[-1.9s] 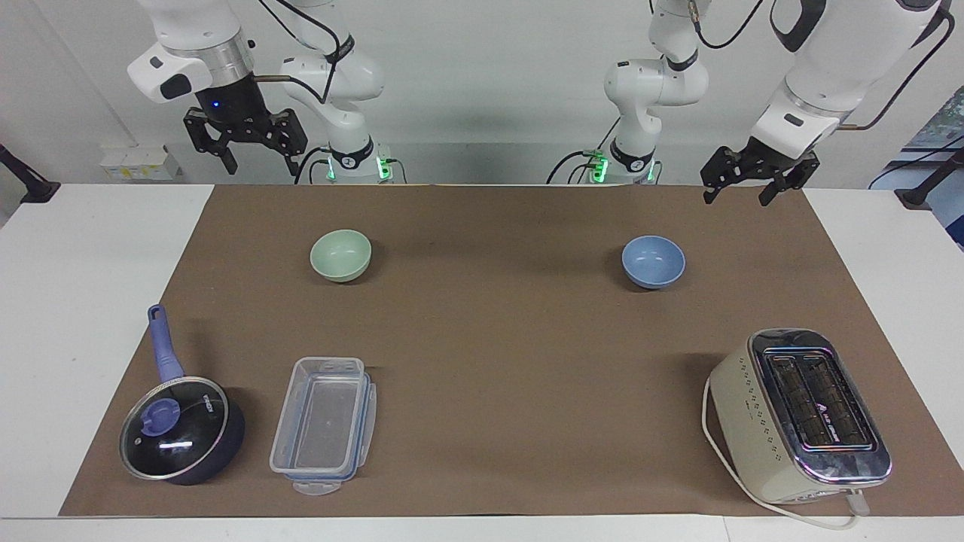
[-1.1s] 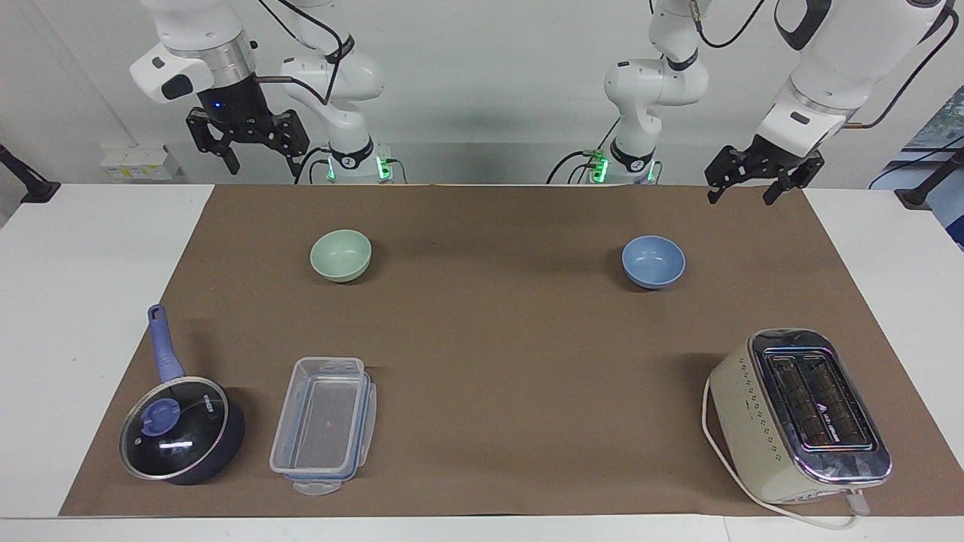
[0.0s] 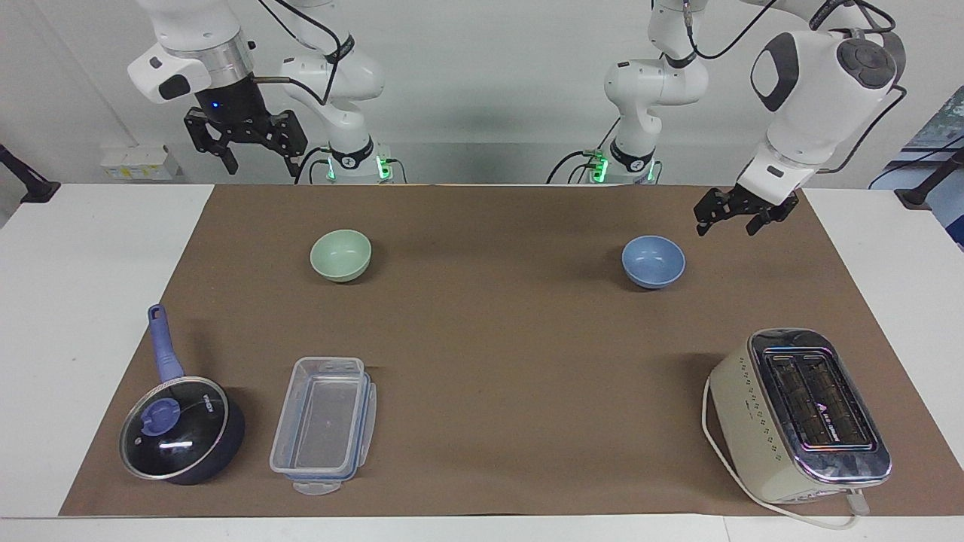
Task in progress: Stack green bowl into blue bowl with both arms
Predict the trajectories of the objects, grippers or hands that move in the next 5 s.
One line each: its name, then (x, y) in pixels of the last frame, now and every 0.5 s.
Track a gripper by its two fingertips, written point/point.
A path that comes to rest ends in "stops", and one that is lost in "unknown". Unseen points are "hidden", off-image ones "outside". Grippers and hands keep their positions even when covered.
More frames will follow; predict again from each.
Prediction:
blue bowl: (654, 262) (654, 262) (654, 262) (658, 269) (648, 264) (609, 259) (556, 261) (533, 263) stops
robot's left gripper: (701, 233)/(746, 232) (686, 255)/(727, 253) (665, 271)/(702, 270) (680, 274)/(687, 273) (690, 266)/(692, 266) (634, 266)/(636, 266) (577, 271)/(579, 271) (549, 274)/(568, 278) (589, 268)/(629, 271) (665, 252)/(711, 253) (716, 217)/(766, 214)
robot's right gripper: (237, 171)/(293, 173) (237, 171)/(293, 174) (236, 171)/(292, 174) (236, 171)/(292, 174) (236, 173)/(292, 176) (234, 176)/(289, 179) (233, 176)/(288, 180) (233, 176)/(288, 180) (235, 179)/(290, 183) (256, 202)/(305, 206) (268, 227)/(312, 230)

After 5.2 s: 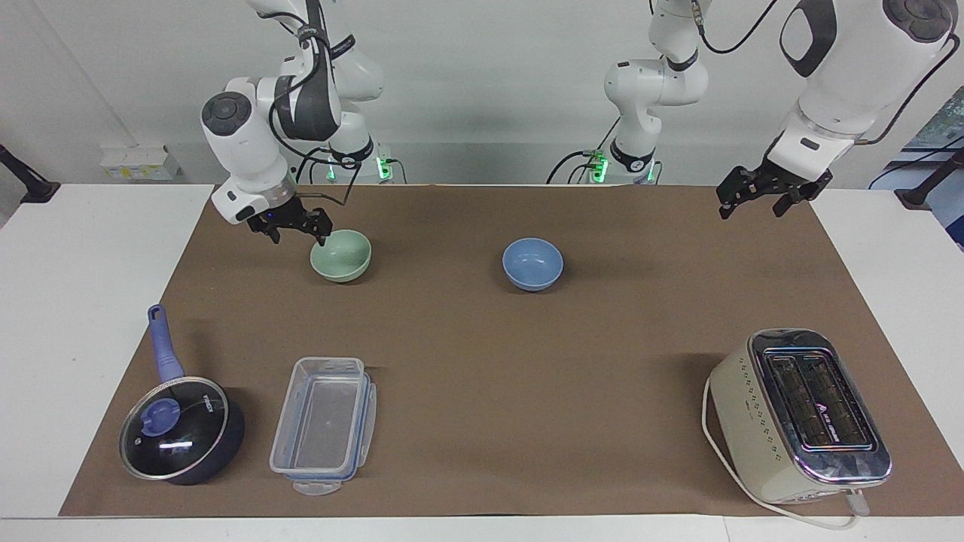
green bowl: (340, 256) (340, 256) (340, 256) (341, 256) (346, 254) (369, 247) (454, 230) (519, 236) (544, 245) (540, 251) (536, 255)
robot's right gripper: (280, 241)/(322, 243) (290, 256)/(329, 257) (297, 257)/(331, 257) (310, 258)/(324, 258) (318, 256)/(320, 256) (343, 249)/(344, 248) (423, 233)/(425, 233) (493, 237)/(495, 237) (513, 247)/(515, 247) (509, 250)/(511, 250) (504, 252)/(506, 252)

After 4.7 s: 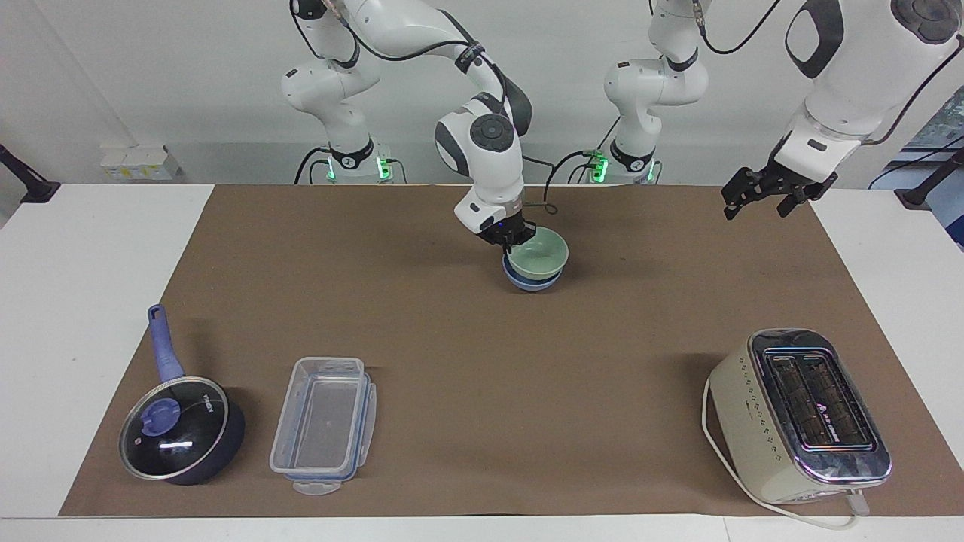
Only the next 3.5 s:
robot's right gripper: (506, 251)/(507, 251) (503, 252)/(505, 252) (494, 251)/(516, 252) (446, 230)/(489, 231) (361, 224)/(408, 228) (268, 212)/(320, 219) (230, 196)/(285, 203) (230, 191)/(285, 197)

